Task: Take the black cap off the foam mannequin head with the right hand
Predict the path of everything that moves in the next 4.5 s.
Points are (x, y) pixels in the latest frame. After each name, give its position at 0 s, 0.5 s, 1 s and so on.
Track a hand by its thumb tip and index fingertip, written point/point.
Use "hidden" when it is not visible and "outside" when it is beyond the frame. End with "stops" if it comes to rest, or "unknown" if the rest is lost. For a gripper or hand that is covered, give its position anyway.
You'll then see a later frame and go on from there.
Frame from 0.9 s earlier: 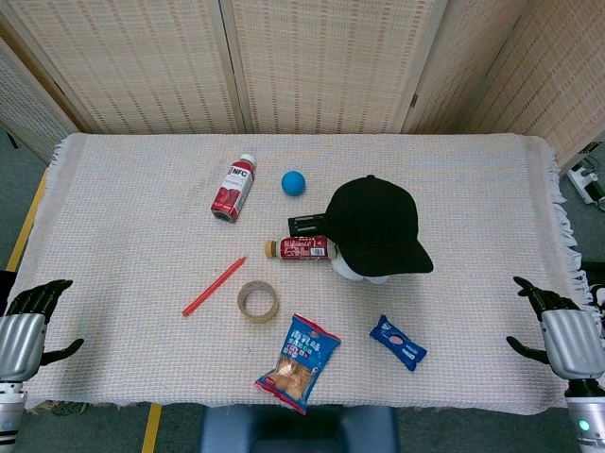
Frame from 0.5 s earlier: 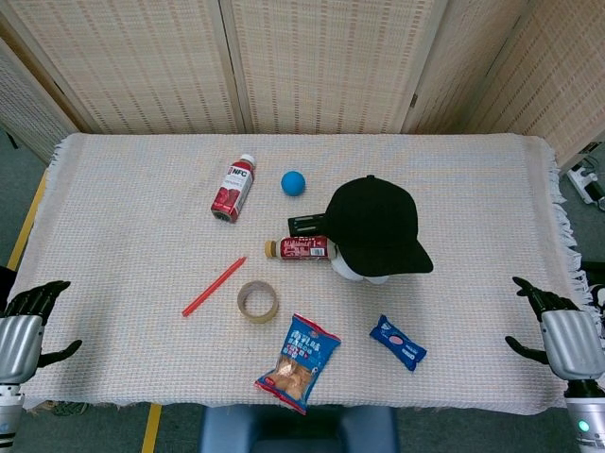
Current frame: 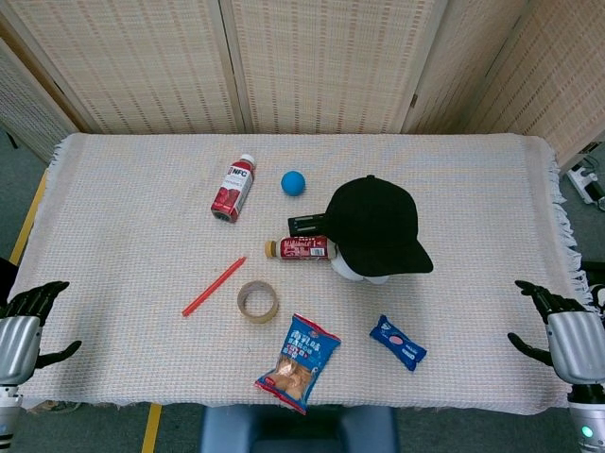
black baseball cap: (375, 226) (375, 226) (375, 226) (373, 224) (383, 197) (440, 166) (454, 204) (441, 222) stops
left robot hand: (80, 343)/(69, 283) (85, 344)/(75, 286) (81, 345)/(70, 288) (78, 346)/(68, 290) (81, 345)/(72, 288) (88, 344)/(78, 286) (93, 344)/(85, 286) (91, 345)/(83, 288) (91, 341)/(82, 284) (92, 338)/(80, 281)
right robot hand: (509, 334)/(516, 282) (469, 301)/(474, 251) (408, 272)/(412, 237) (398, 262)/(401, 241) (406, 242)/(409, 220) (455, 211)/(463, 187) (467, 235)/(470, 213) (447, 260)/(454, 216) (476, 295)/(488, 240) (499, 323)/(515, 260)

